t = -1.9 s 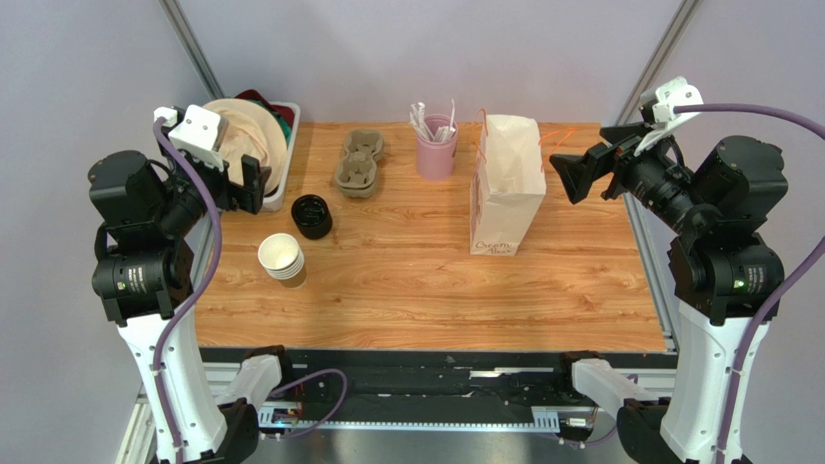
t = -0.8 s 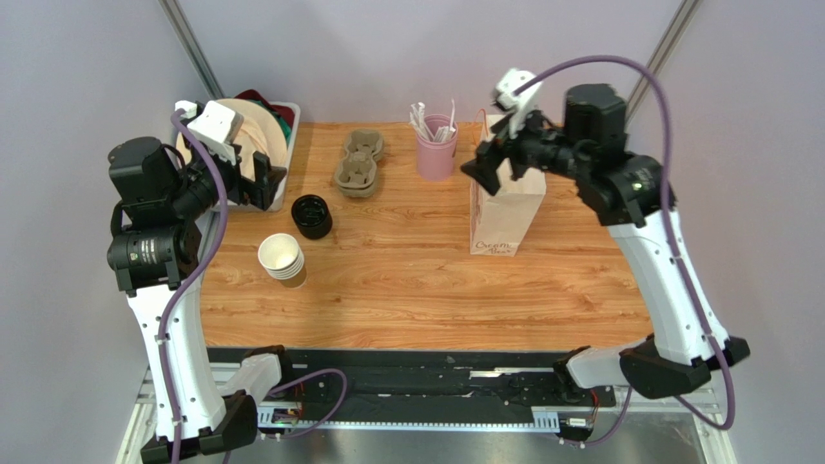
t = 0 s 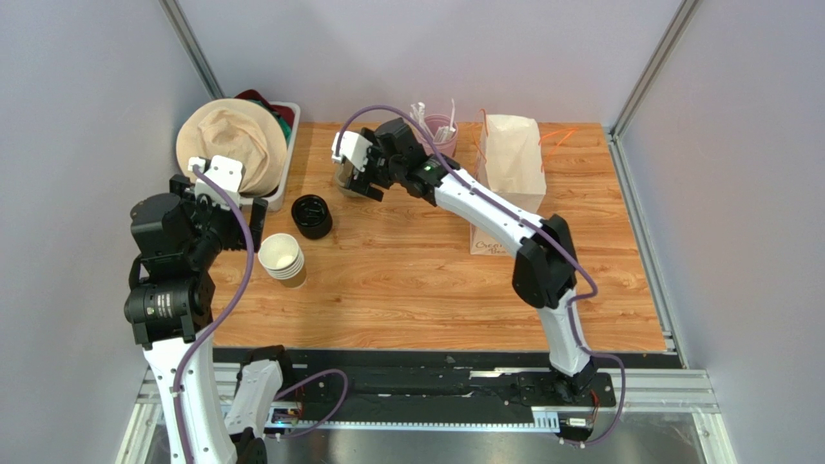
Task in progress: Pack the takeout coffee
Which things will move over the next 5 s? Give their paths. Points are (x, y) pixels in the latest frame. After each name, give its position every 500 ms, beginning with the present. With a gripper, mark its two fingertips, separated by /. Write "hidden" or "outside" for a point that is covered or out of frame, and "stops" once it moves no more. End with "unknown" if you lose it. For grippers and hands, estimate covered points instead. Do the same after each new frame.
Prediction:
brown pulp cup carrier: (360, 162) (360, 162) (360, 162) (360, 162) (360, 162) (360, 162) (360, 160) (362, 157) (371, 144) (380, 138) (404, 172)
robot's left gripper: (210, 199)/(259, 212) (210, 211)/(257, 220) (212, 211)/(259, 219) (214, 210)/(260, 219) stops
robot's right gripper: (363, 184)/(374, 153) (352, 179)/(359, 153) (352, 193)/(358, 170) (354, 191)/(357, 177) (354, 197)/(357, 183) (353, 196)/(356, 184) (350, 185)/(351, 181) (351, 178)/(353, 175) (354, 151)/(354, 149) (355, 122)/(356, 120) (379, 157)/(379, 156)

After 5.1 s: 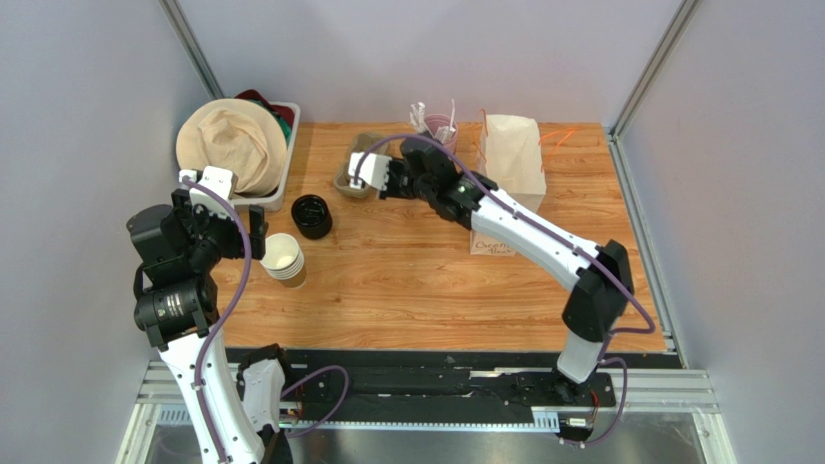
brown pulp cup carrier: (410, 182) (428, 233) (428, 242) (428, 244) (428, 244) (428, 244) (428, 244) (425, 241) (405, 193) (442, 121) (569, 98)
robot's left gripper: (220, 213)/(265, 222) (222, 214)/(267, 224) (222, 216)/(268, 226) (225, 217)/(270, 227) (227, 218)/(271, 228) (229, 217)/(273, 228) (229, 218)/(273, 228) (230, 219)/(274, 229) (226, 206)/(270, 217) (254, 151)/(295, 176) (368, 125)/(397, 154)
robot's right gripper: (389, 174)/(389, 173) (410, 242)/(410, 241) (396, 261)/(404, 232) (411, 245)/(426, 223) (424, 248)/(442, 230) (423, 253)/(440, 237) (423, 256)/(437, 242) (425, 253)/(433, 246) (396, 222)/(403, 213) (440, 129)/(452, 117) (559, 107)/(575, 100)

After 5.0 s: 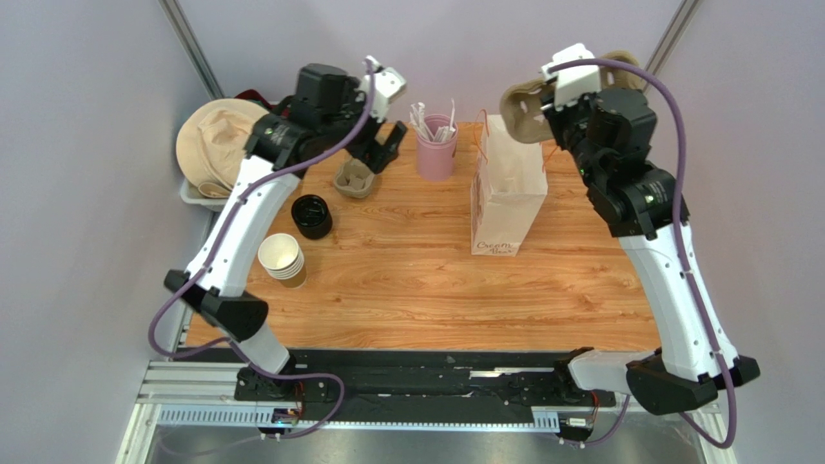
brown pulp cup carrier: (572, 98) (634, 118) (642, 126) (635, 129) (618, 119) (613, 112) (591, 124) (578, 152) (555, 170) (523, 170) (509, 167)
paper bag with orange handles: (507, 188) (507, 188) (507, 188) (507, 188) (506, 191) (463, 204) (481, 223) (471, 286) (478, 255) (459, 241) (459, 236)
robot's left gripper: (368, 125)/(397, 154) (435, 116)/(461, 142) (463, 118)/(487, 139) (479, 127)/(480, 128) (478, 143)/(478, 143) (476, 144)/(476, 144) (479, 184)/(479, 184) (472, 204)/(472, 204) (471, 187)/(471, 187) (464, 170)/(477, 182) (436, 147)/(461, 168)
robot's right gripper: (559, 107)/(575, 100) (620, 126)/(638, 122) (628, 133)/(647, 130) (620, 135)/(639, 132) (601, 129)/(618, 125) (601, 113)/(619, 109) (581, 124)/(598, 118) (567, 156)/(582, 146) (546, 179)/(559, 169) (520, 180)/(530, 170) (507, 173)/(515, 162)

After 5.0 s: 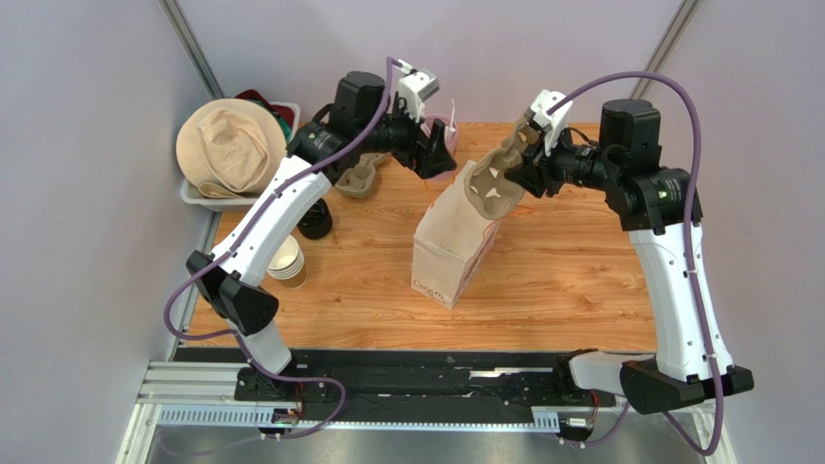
brown pulp cup carrier: (508, 166) (475, 164) (469, 189) (466, 214) (461, 229) (460, 233) (458, 239) (456, 245) stops
paper bag with orange handles: (459, 236) (459, 236) (459, 236) (458, 238) (454, 246) (454, 247) (453, 248) stops
robot's left gripper: (431, 143)/(456, 164) (411, 139)/(433, 153) (409, 136)/(428, 151) (411, 143)/(430, 156) (414, 142)/(429, 152) (417, 147)/(427, 153) (420, 149)/(425, 153) (422, 153)/(423, 153) (421, 152)/(429, 159) (423, 162)/(427, 168) (421, 169)/(422, 170)
robot's right gripper: (507, 173)/(514, 162) (473, 166)/(481, 154) (470, 195)/(476, 184) (473, 212)/(479, 200) (466, 227)/(471, 215) (469, 232)/(473, 220) (464, 236)/(469, 224) (459, 247)/(463, 236) stops

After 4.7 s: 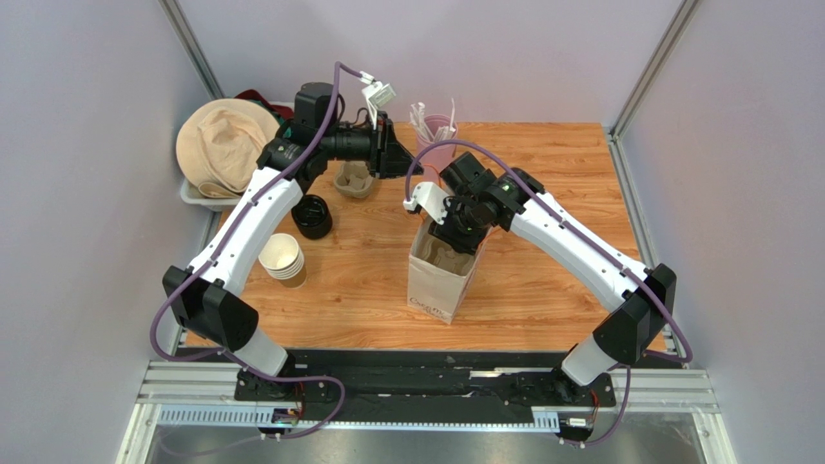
brown pulp cup carrier: (455, 249) (454, 250) (453, 251) (452, 254) (451, 258) (450, 261) stops
robot's right gripper: (458, 250)/(462, 239) (458, 250)/(462, 239) (456, 253)/(460, 242) (453, 256)/(457, 246) (451, 262)/(459, 241) (452, 259)/(462, 231) (453, 261)/(465, 225) (449, 254)/(461, 217) (473, 228)/(490, 181) (497, 248)/(510, 200) (499, 217)/(502, 208)

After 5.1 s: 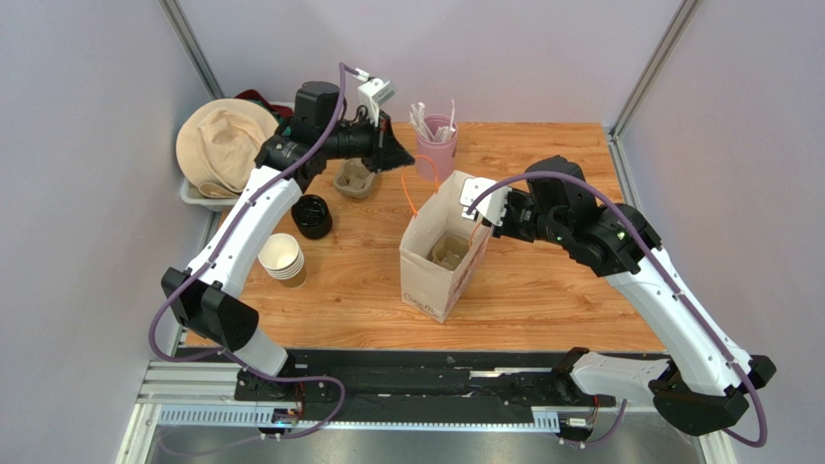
brown pulp cup carrier: (445, 262) (454, 228) (448, 250) (431, 201) (422, 220) (423, 227) (441, 223) (469, 242) hidden hidden hidden
paper bag with orange handles: (445, 246) (454, 208) (455, 233) (441, 197) (442, 230) (444, 234) (450, 211) (465, 229) (485, 211) (494, 188) (505, 191)
robot's left gripper: (415, 160)/(415, 160) (423, 128)/(423, 128) (428, 167)/(428, 167) (429, 121)/(429, 121) (444, 175)/(444, 175) (445, 169)/(445, 169) (436, 134)/(436, 134) (424, 129)/(432, 137) (394, 102)/(418, 120) (343, 102)/(372, 120) (292, 143)/(327, 159)
robot's right gripper: (500, 214)/(502, 210) (504, 182)/(504, 182) (498, 221)/(499, 220) (498, 215)/(498, 214) (510, 292)/(510, 291) (512, 277)/(512, 277) (508, 203)/(508, 203) (515, 175)/(516, 175) (542, 159)/(542, 159) (549, 149)/(550, 149) (559, 162)/(560, 162)

